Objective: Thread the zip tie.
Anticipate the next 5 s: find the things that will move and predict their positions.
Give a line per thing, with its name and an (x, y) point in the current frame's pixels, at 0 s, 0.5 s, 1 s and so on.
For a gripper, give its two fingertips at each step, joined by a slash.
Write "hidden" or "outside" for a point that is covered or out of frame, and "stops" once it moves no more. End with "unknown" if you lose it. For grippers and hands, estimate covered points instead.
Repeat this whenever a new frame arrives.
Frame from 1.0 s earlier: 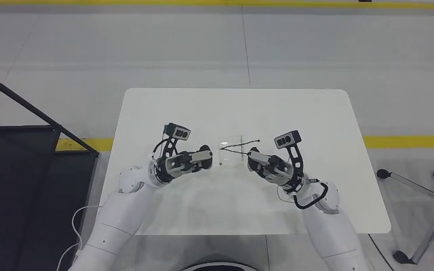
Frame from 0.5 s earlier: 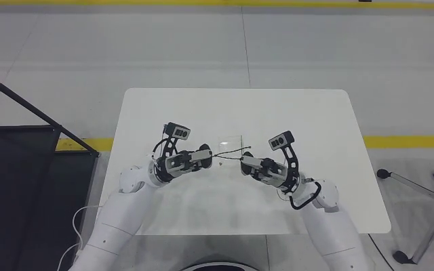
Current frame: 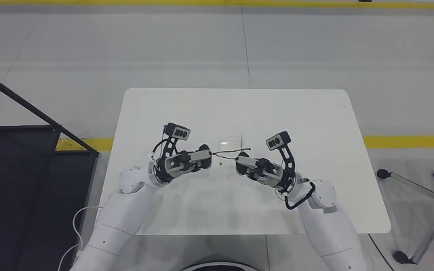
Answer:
black zip tie: (227, 153) (227, 153) (227, 154) (228, 154) (231, 153) (238, 151) (246, 145) (241, 147) (236, 148) (232, 151) (232, 151)
robot's left gripper: (212, 152)/(211, 152) (213, 151)/(208, 150) (212, 151)/(208, 150) (211, 150)/(211, 150) (213, 150)/(213, 150) (213, 150)/(212, 150) (213, 153)/(213, 153) (213, 151)/(205, 149) (220, 157)/(190, 150) (221, 155)/(207, 151) (218, 153)/(214, 152)
robot's right gripper: (236, 157)/(236, 157) (237, 157)/(237, 157) (237, 157)/(237, 157) (239, 156)/(239, 156) (251, 152)/(251, 152) (265, 147)/(265, 147) (279, 145)/(278, 145) (265, 150)/(265, 150) (257, 150)/(257, 150) (250, 152)/(250, 152) (249, 152)/(249, 152)

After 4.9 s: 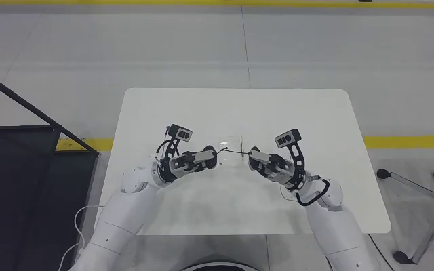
black zip tie: (231, 151) (235, 151) (238, 151) (237, 150) (241, 150) (241, 152) (239, 149) (241, 147) (240, 148) (236, 146) (234, 145)
robot's left gripper: (219, 153)/(212, 152) (215, 153)/(215, 153) (216, 153)/(215, 153) (217, 152)/(205, 149) (197, 148)/(181, 150) (196, 148)/(181, 150) (192, 144)/(176, 141) stops
robot's right gripper: (249, 152)/(249, 152) (251, 150)/(251, 150) (263, 146)/(263, 146) (257, 150)/(257, 150) (259, 155)/(259, 155) (259, 153)/(259, 153) (247, 151)/(247, 151) (240, 153)/(240, 153) (230, 156)/(230, 156) (222, 155)/(222, 155) (214, 159)/(232, 152)

